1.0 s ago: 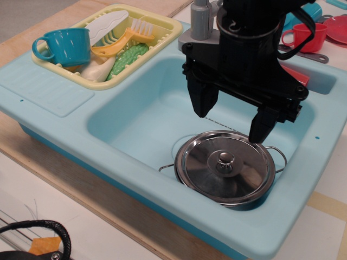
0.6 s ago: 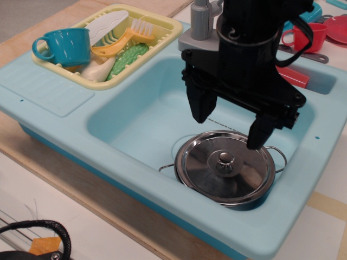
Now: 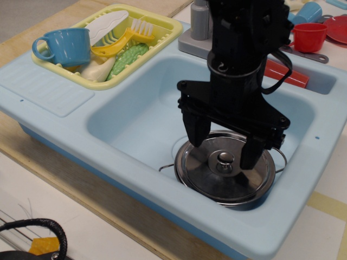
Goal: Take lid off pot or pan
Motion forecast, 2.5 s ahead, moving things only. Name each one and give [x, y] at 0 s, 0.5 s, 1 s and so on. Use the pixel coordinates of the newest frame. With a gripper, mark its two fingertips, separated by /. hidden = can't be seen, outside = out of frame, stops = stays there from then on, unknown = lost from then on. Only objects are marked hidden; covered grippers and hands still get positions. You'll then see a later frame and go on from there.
steel pot lid: [226, 166] [225, 165] [225, 164] [221, 137] [206, 106] [203, 96]
black robot gripper: [196, 145]/[246, 168] [205, 157]/[239, 170] [214, 168]/[232, 172] [211, 139]/[228, 144] [196, 107]/[212, 111] [193, 97]/[207, 101]

